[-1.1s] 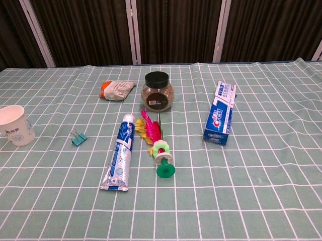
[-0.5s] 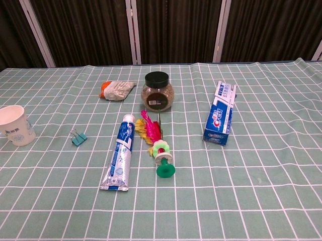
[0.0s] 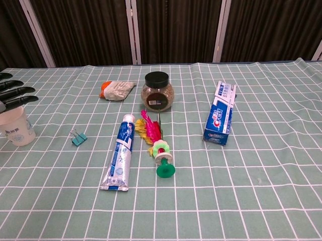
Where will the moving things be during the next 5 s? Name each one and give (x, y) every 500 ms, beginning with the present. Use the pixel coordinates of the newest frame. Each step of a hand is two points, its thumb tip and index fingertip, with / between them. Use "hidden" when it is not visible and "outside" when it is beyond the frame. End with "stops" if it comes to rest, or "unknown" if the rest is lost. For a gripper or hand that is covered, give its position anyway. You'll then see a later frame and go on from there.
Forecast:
white floral paper cup: (16, 126) (17, 125) (20, 124) (24, 132) (27, 155) (40, 147) (52, 140) (51, 140) (46, 142) (45, 129) (55, 106)
left robot hand: (0, 133)/(38, 98) (4, 137)/(47, 108) (13, 134)/(40, 111) (20, 145)/(34, 121) (15, 168)/(41, 138) (7, 167)/(55, 114) (25, 161)/(79, 126) (36, 157)/(81, 129) (43, 155)/(75, 138) (53, 144)/(66, 120) (61, 111)/(64, 90)

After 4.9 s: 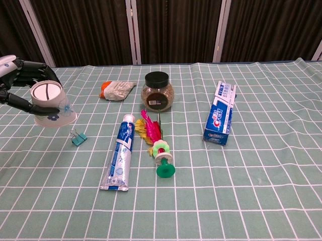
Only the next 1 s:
white floral paper cup: (52, 104) (65, 112) (72, 119)
left robot hand: (59, 110)/(62, 89) (70, 111)/(68, 94) (78, 119)/(75, 101)

